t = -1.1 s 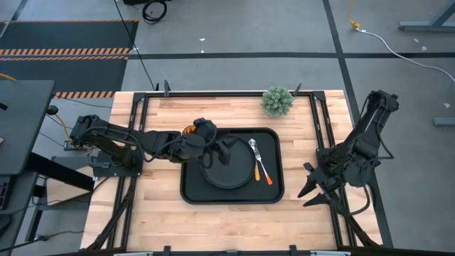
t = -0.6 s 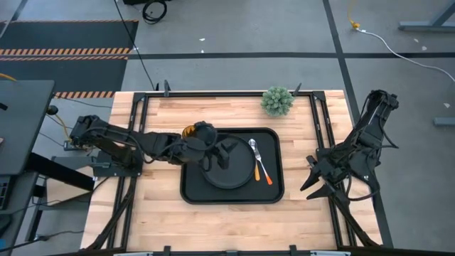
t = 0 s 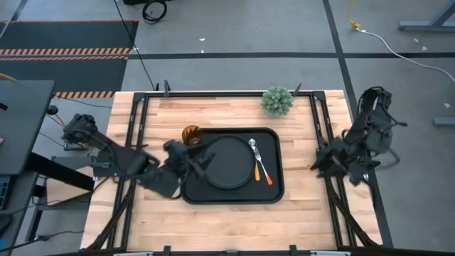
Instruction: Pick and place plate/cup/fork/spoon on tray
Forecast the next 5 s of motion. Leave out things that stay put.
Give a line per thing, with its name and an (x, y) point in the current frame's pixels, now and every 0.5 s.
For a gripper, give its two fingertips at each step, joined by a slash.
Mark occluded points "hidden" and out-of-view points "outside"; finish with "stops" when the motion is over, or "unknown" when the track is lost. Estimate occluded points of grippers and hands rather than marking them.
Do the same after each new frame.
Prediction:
robot's left gripper: (207, 144)/(215, 152) (180, 169)/(186, 178) (176, 168)/(180, 176) (166, 147)/(170, 152) (162, 143)/(165, 148) (159, 140)/(162, 145) (176, 158)/(177, 166) (204, 150)/(203, 159) (182, 127)/(182, 136) (162, 127)/(163, 135) (166, 129)/(166, 138)
robot's right gripper: (318, 178)/(312, 171) (311, 175)/(306, 168) (307, 186)/(301, 180) (286, 158)/(284, 153) (290, 132)/(290, 129) (292, 130)/(292, 130) (286, 135)/(286, 135) (286, 139)/(286, 138) (283, 145)/(283, 145) (283, 136)/(283, 136) (283, 134)/(283, 134)

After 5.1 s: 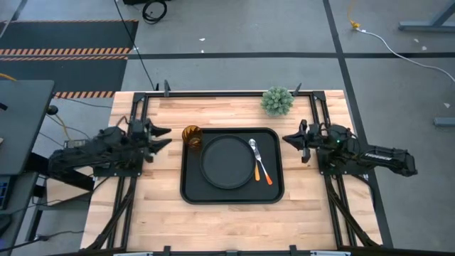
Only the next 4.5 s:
robot's left gripper: (171, 131)/(171, 139) (177, 136)/(177, 144) (175, 145)/(172, 156) (176, 147)/(175, 159) (179, 147)/(178, 158) (178, 146)/(178, 157) (178, 151)/(177, 163) stops
robot's right gripper: (283, 138)/(283, 137) (283, 145)/(283, 144) (284, 148)/(284, 148) stops

